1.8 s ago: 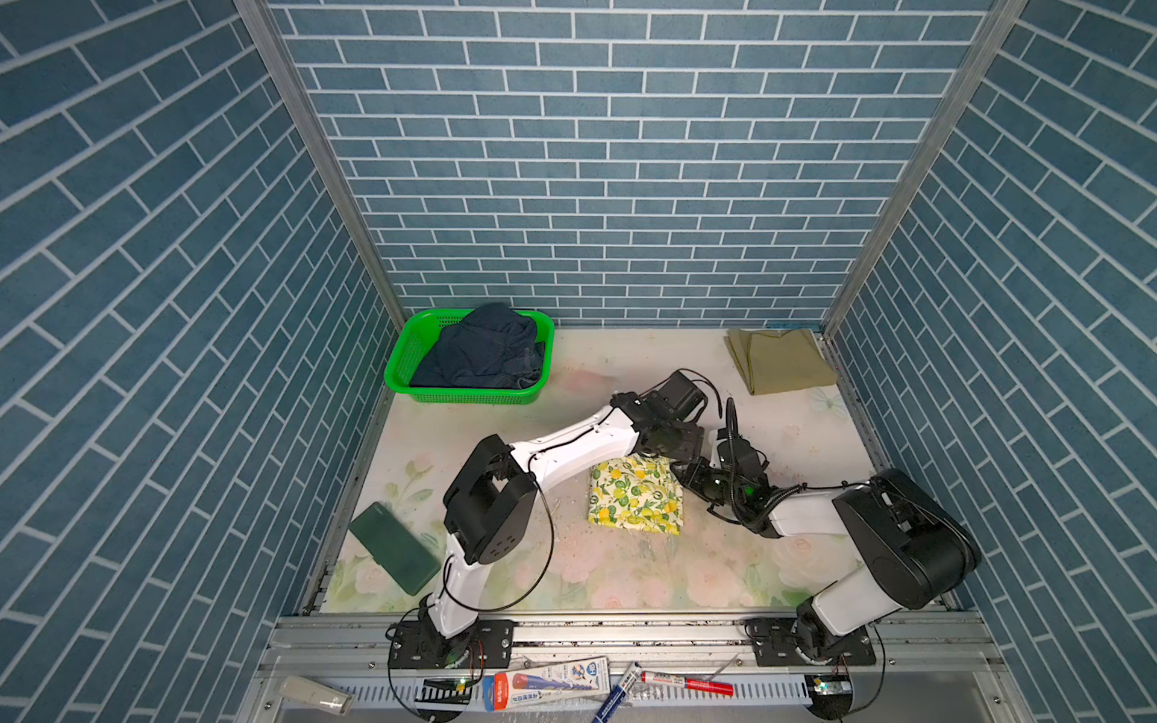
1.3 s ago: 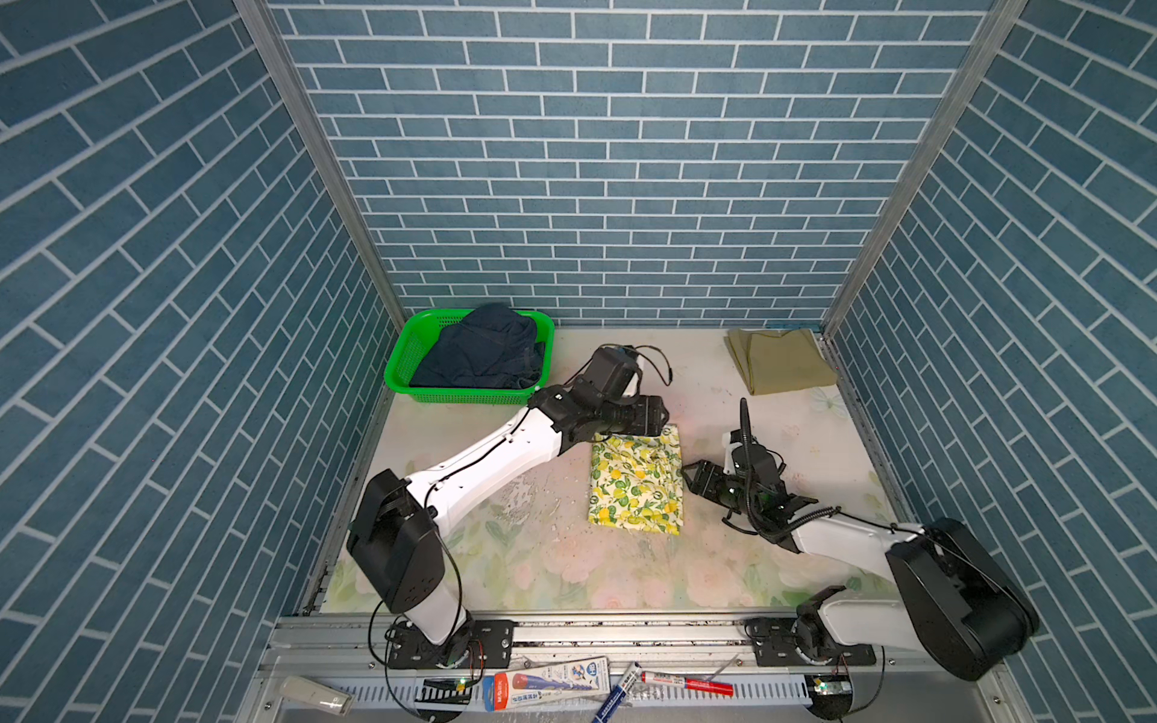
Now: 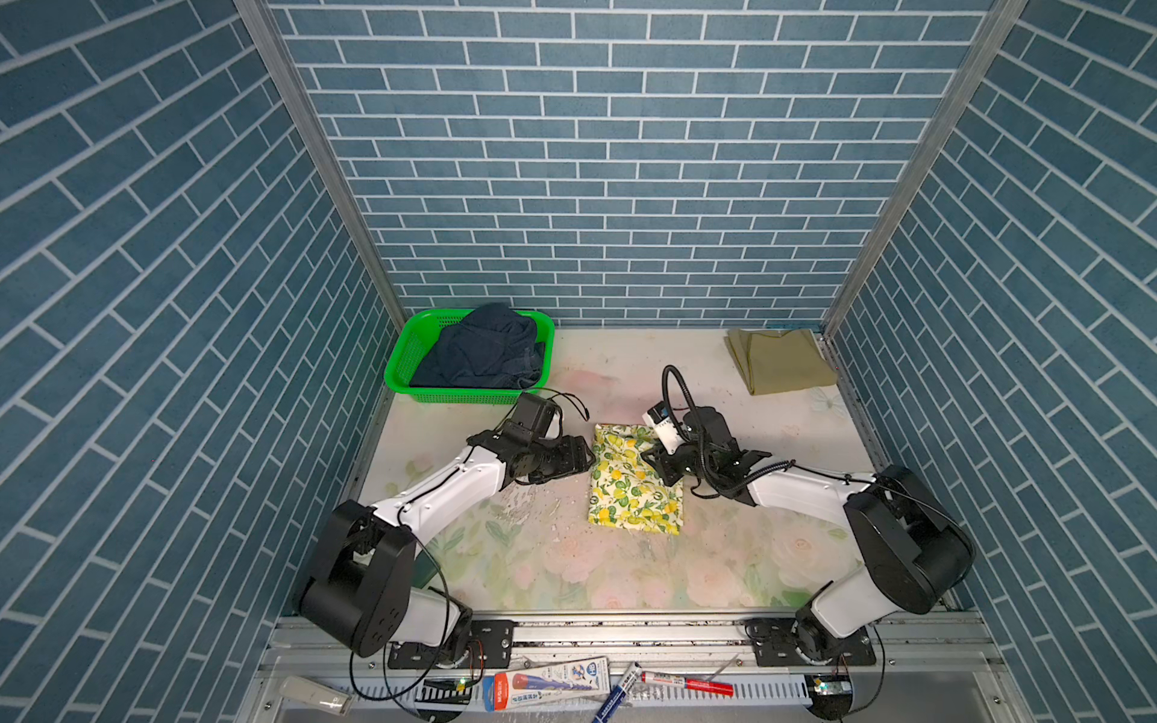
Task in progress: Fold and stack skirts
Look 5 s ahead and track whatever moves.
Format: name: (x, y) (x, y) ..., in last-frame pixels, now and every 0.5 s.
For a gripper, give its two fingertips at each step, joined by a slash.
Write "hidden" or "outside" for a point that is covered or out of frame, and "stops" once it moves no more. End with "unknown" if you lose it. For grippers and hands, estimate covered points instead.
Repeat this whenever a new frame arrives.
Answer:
robot's left gripper: (567, 468)/(595, 459) (566, 469)/(594, 461) (577, 490)/(604, 489) (577, 488)/(604, 488) (576, 476)/(606, 476) (576, 475)/(606, 476) (577, 475)/(608, 475) (578, 474)/(607, 475) (583, 470)/(613, 472) (604, 480)/(629, 486) (613, 483)/(613, 483)
robot's right gripper: (641, 456)/(647, 451) (649, 448)/(650, 447) (656, 445)/(657, 445) (659, 444)/(660, 444) (668, 444)/(669, 444) (673, 455)/(674, 455) (683, 444)/(685, 444) (685, 445)/(686, 446) stops

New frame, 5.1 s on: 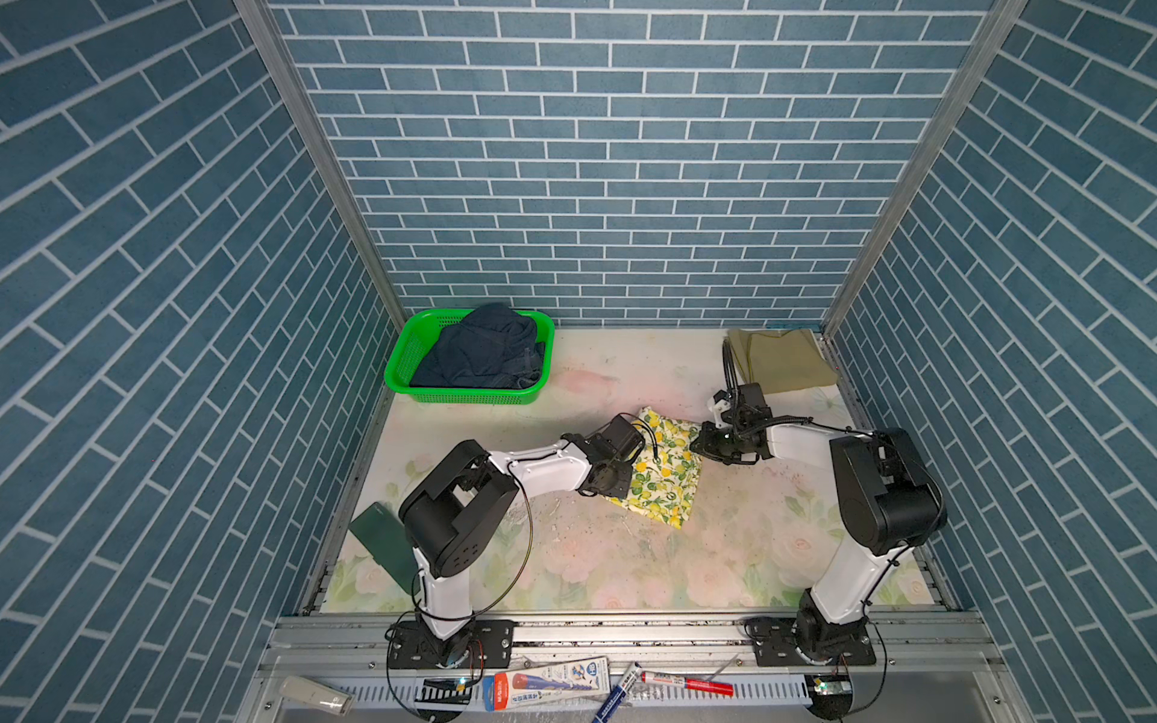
robot's left gripper: (613, 483)/(613, 483) (613, 483)/(613, 483) (613, 482)/(613, 483) (613, 482)/(613, 483) (613, 483)/(613, 483) (612, 482)/(613, 483) (612, 482)/(612, 482) (612, 482)/(612, 482) (610, 481)/(611, 482) (604, 482)/(610, 483) (610, 446)/(637, 453)
robot's right gripper: (692, 448)/(694, 448) (697, 425)/(715, 431) (664, 412)/(677, 418) (628, 418)/(638, 424) (630, 425)/(633, 427) (622, 430)/(624, 432) (630, 431)/(631, 433) (637, 424)/(638, 426) (655, 417)/(660, 423) (677, 391)/(692, 403) (695, 436)/(720, 450)

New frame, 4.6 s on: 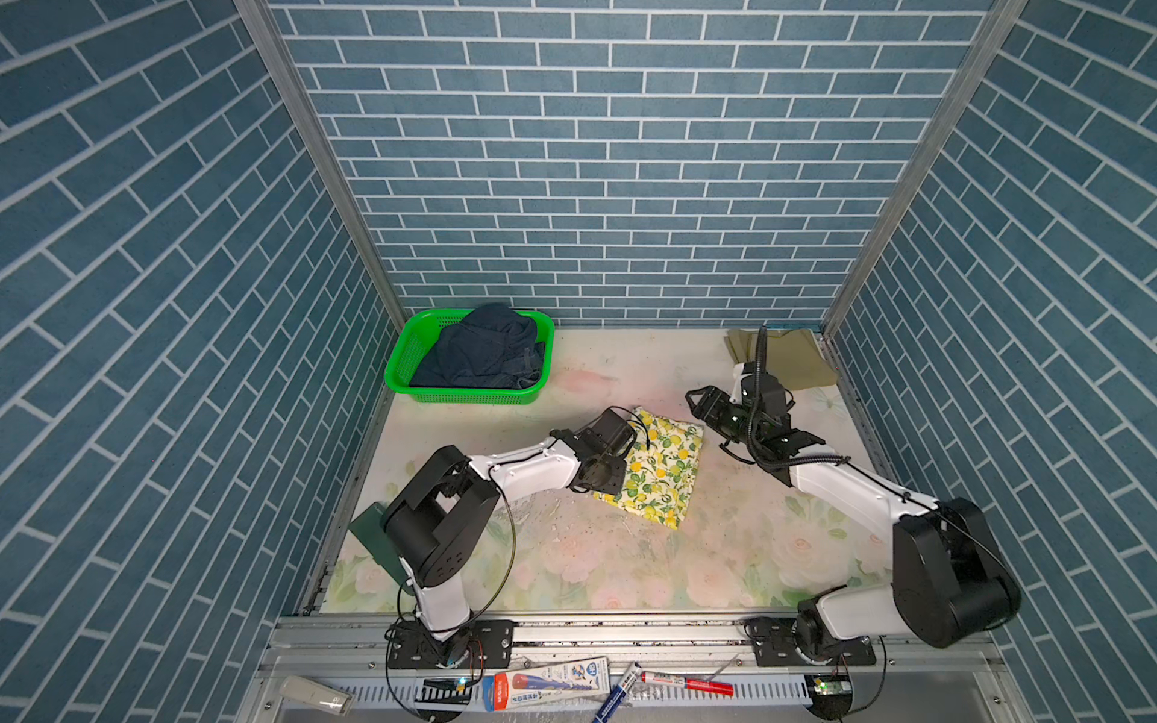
lemon print skirt: (653, 470) (651, 470) (651, 472) (649, 468) (651, 464) (655, 461) (680, 425) (720, 369) (757, 336) (772, 357) (770, 354)
robot's left gripper: (599, 477)/(618, 481) (612, 443)/(636, 450) (608, 445)/(630, 451) (615, 446)/(630, 449) (617, 445)/(627, 446) (618, 444)/(631, 446) (591, 399)/(625, 397) (580, 417)/(614, 415) stops
robot's right gripper: (688, 395)/(706, 408) (692, 442)/(717, 456) (683, 452)/(706, 465) (676, 441)/(696, 451) (671, 433)/(686, 440) (671, 437)/(673, 437) (691, 388)/(693, 389) (730, 333)/(732, 334) (779, 298)/(780, 300) (805, 329)/(806, 331) (820, 360)/(820, 362)

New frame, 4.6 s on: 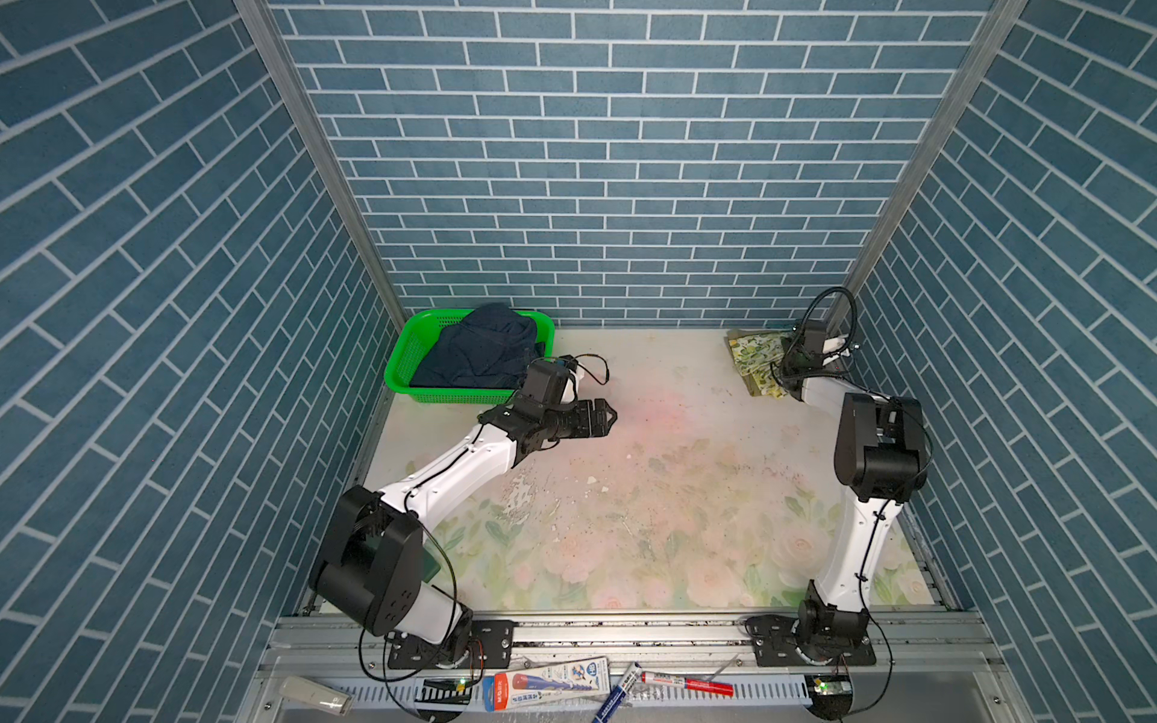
robot's left gripper: (583, 418)/(616, 415) (582, 417)/(615, 415) (579, 416)/(612, 413) (578, 416)/(610, 412) (575, 417)/(608, 413) (553, 382)/(597, 379) (496, 349)/(542, 346) (489, 355)/(528, 352) (511, 339)/(511, 339) (463, 229)/(463, 229) (487, 350)/(519, 342)
robot's right gripper: (806, 343)/(807, 345) (819, 358)/(820, 360) (786, 289)/(787, 292) (797, 324)/(797, 326) (813, 361)/(815, 369) (805, 352)/(823, 385) (800, 392)/(824, 415) (737, 394)/(755, 402) (740, 384)/(754, 390) stops

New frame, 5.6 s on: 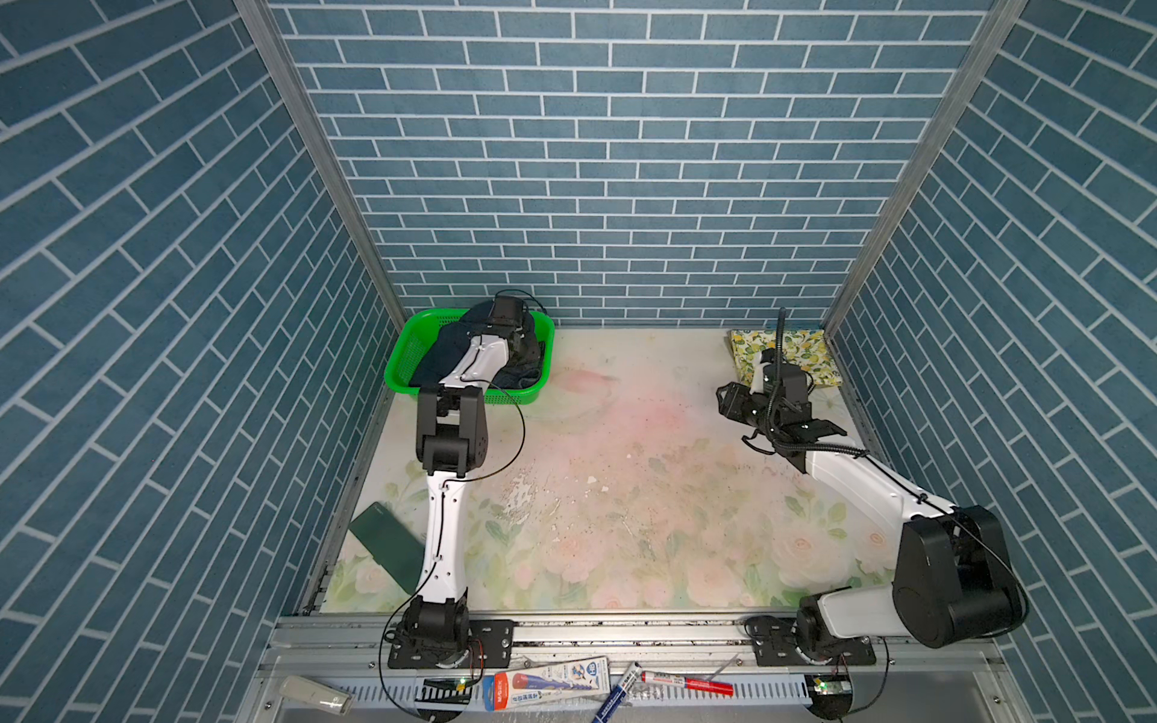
dark denim skirt: (483, 351) (486, 343) (504, 320) (536, 361) (568, 403) (593, 436) stops
robot's left gripper: (520, 355)/(533, 352) (498, 291)/(500, 291) (518, 241)/(520, 241) (634, 281)/(636, 281) (564, 375)/(589, 371) (538, 402)/(574, 402) (505, 444)/(545, 444) (489, 469)/(530, 462) (483, 481)/(521, 469) (487, 483)/(523, 468) (499, 475)/(533, 461)
robot's right gripper: (717, 391)/(737, 397) (713, 378)/(733, 383) (724, 372)/(745, 378) (778, 372)/(798, 384) (745, 394)/(771, 404) (693, 417)/(720, 420) (640, 452)/(673, 445) (619, 460)/(654, 447) (604, 475)/(639, 457) (619, 470)/(624, 468) (638, 447)/(640, 447)

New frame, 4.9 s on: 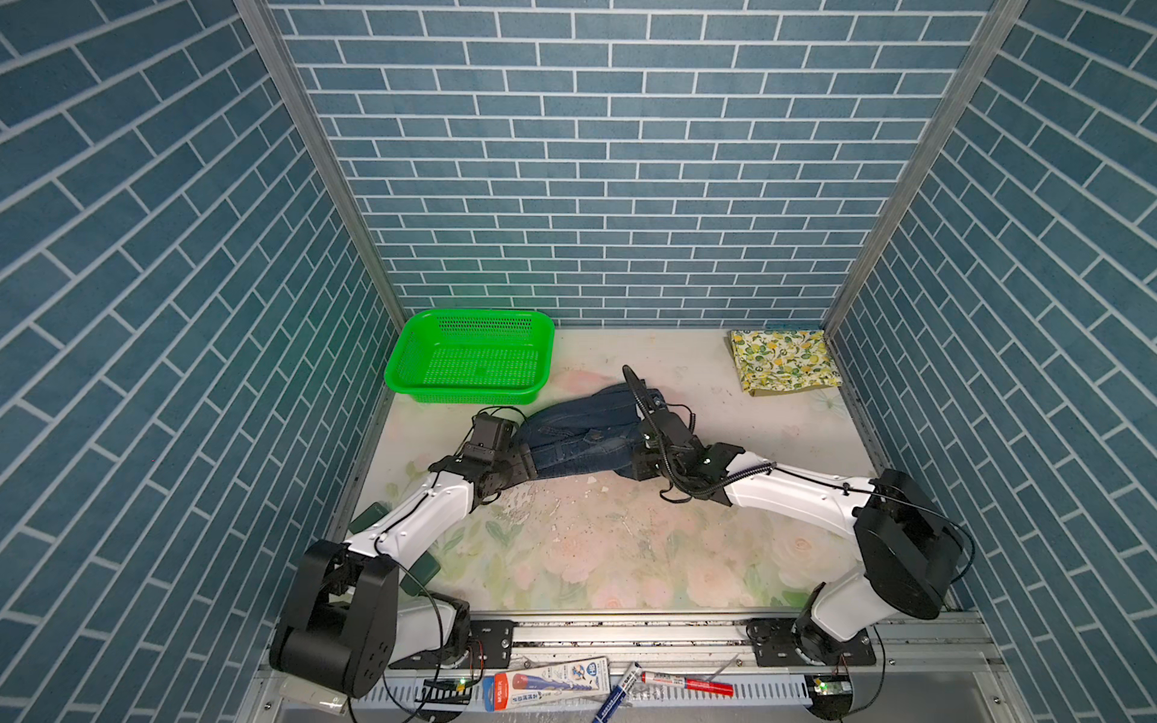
dark denim skirt: (593, 436) (591, 432) (628, 405) (670, 375) (679, 357) (663, 452) stops
robot's left gripper: (496, 476)/(530, 462) (529, 474)/(530, 474) (553, 399)/(555, 398) (589, 290)/(590, 290) (603, 310)/(605, 310) (539, 500)/(574, 494) (534, 487)/(572, 481) (536, 500)/(573, 496) (543, 502)/(578, 499) (560, 505)/(580, 502) (573, 488)/(574, 488)
robot's right gripper: (638, 448)/(639, 447) (645, 441)/(646, 441) (688, 402)/(689, 402) (770, 296)/(771, 297) (782, 323)/(783, 323) (745, 477)/(782, 490) (732, 490)/(760, 506) (723, 490)/(744, 505) (730, 457)/(759, 470) (709, 522)/(740, 522) (692, 523)/(721, 523)

